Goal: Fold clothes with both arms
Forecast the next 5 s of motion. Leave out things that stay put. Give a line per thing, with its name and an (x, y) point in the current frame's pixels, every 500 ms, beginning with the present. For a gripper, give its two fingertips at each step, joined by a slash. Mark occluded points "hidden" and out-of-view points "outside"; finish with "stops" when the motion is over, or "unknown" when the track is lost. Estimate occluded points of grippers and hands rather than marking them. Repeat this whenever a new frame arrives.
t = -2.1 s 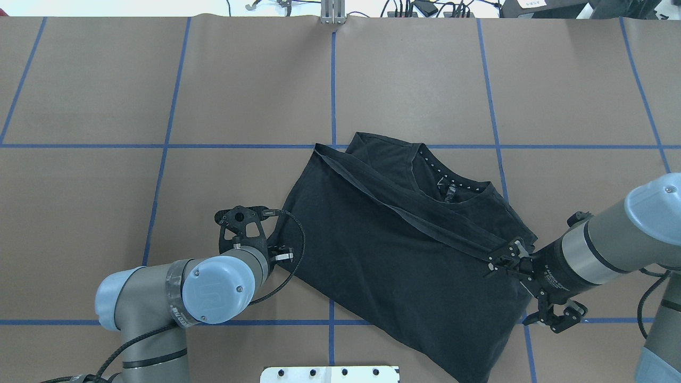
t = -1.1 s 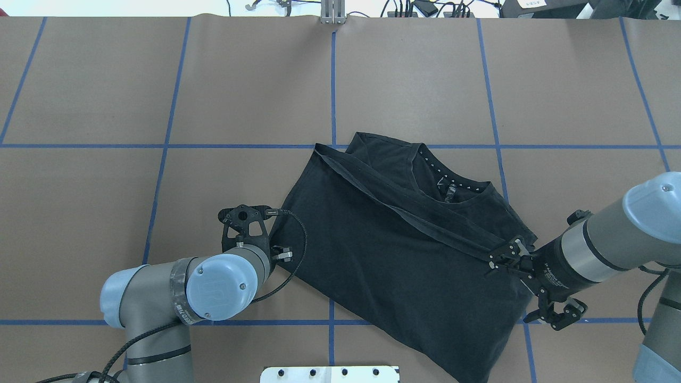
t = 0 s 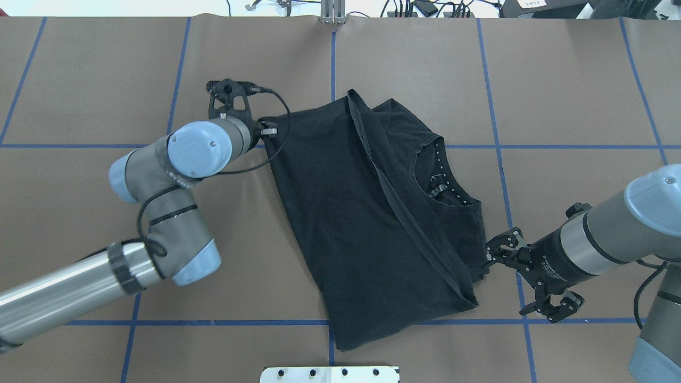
black t-shirt: (372, 217) (351, 180) stops
robot's left gripper: (260, 124)/(261, 124) (277, 65)/(277, 65) (267, 42)/(287, 46) (252, 57)/(273, 62) (216, 90)/(237, 93) (201, 105)/(223, 107) (199, 110)/(220, 111) (199, 114)/(221, 115) stops
robot's right gripper: (486, 268)/(521, 309) (489, 255)/(523, 296) (472, 230)/(503, 270) (456, 221)/(485, 259) (422, 236)/(452, 270) (382, 246)/(416, 275) (379, 272)/(419, 274) (375, 273)/(406, 261) (374, 268)/(399, 259) (385, 263)/(388, 262) (398, 257)/(398, 257)

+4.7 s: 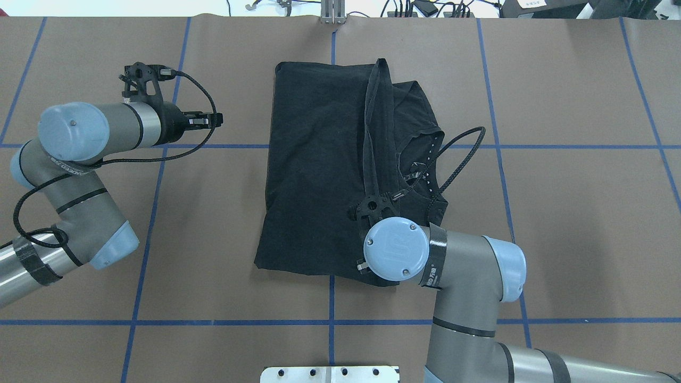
robot's right gripper: (388, 259)/(388, 259) (409, 265)/(409, 265) (417, 278)/(419, 278) (405, 281)/(436, 279) (401, 251)/(435, 281) (413, 245)/(438, 280) (412, 252)/(437, 286) (413, 253)/(438, 286) (411, 250)/(433, 281) (412, 250)/(434, 279) (415, 257)/(424, 269)

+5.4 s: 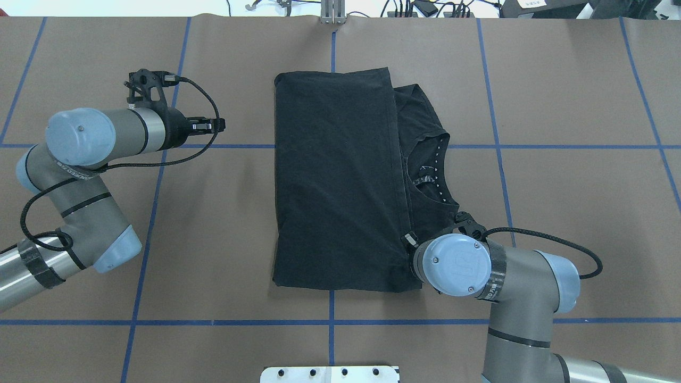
black t-shirt: (356, 183) (356, 185) (356, 185) (356, 185) (356, 185) (356, 185) (356, 187) (355, 192) (361, 206) (362, 176) (352, 160)
robot's left gripper: (203, 123)/(224, 124) (213, 128)/(233, 125) (252, 197)/(270, 184) (268, 254)/(284, 241) (270, 268)/(288, 255) (276, 271)/(287, 262) (282, 269)/(282, 269) (281, 276)/(282, 276) (287, 272)/(288, 272) (277, 167)/(277, 167) (263, 118)/(264, 118)
robot's right gripper: (418, 261)/(419, 262) (416, 262)/(417, 264) (418, 263)/(419, 265) (418, 263)/(419, 265) (417, 262)/(419, 264) (417, 262)/(418, 263) (417, 260)/(418, 262) (429, 251)/(430, 253) (454, 248)/(455, 250) (436, 182)/(437, 184) (409, 130)/(410, 132)

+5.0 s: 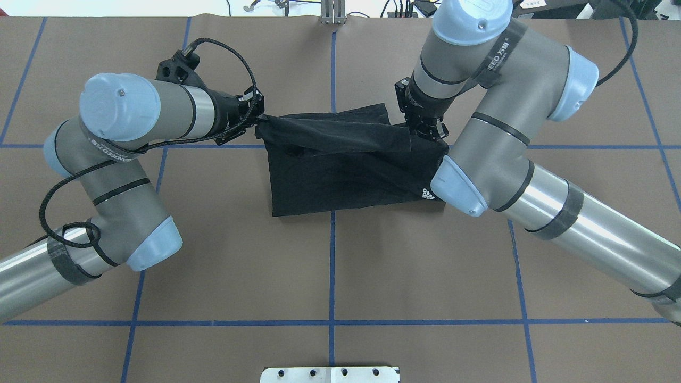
black t-shirt: (352, 161) (350, 156) (350, 156) (350, 156) (350, 156) (350, 156) (350, 155) (350, 147) stops
robot's left gripper: (264, 119)/(264, 118) (261, 101)/(262, 100) (245, 87)/(269, 66) (247, 82)/(275, 57) (209, 88)/(240, 69) (183, 94)/(215, 76) (177, 97)/(208, 80) (169, 102)/(201, 84) (168, 104)/(199, 86) (160, 105)/(193, 92) (108, 122)/(144, 125)
robot's right gripper: (409, 131)/(411, 132) (401, 106)/(403, 108) (386, 69)/(408, 92) (375, 76)/(402, 104) (346, 132)/(374, 157) (348, 163)/(351, 166) (346, 132)/(346, 132) (349, 95)/(349, 95) (342, 70)/(342, 70) (390, 83)/(390, 83) (522, 110)/(522, 110)

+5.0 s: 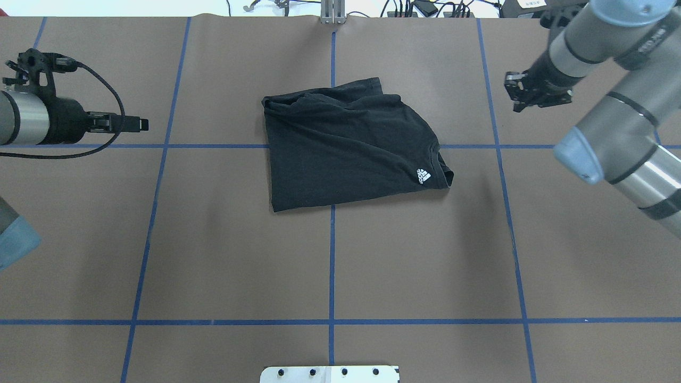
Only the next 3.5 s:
robot's left gripper: (110, 122)/(146, 124) (28, 112)/(62, 128) outside outside outside outside outside outside
robot's right gripper: (517, 109)/(517, 109) (642, 129)/(662, 130) outside outside outside stops

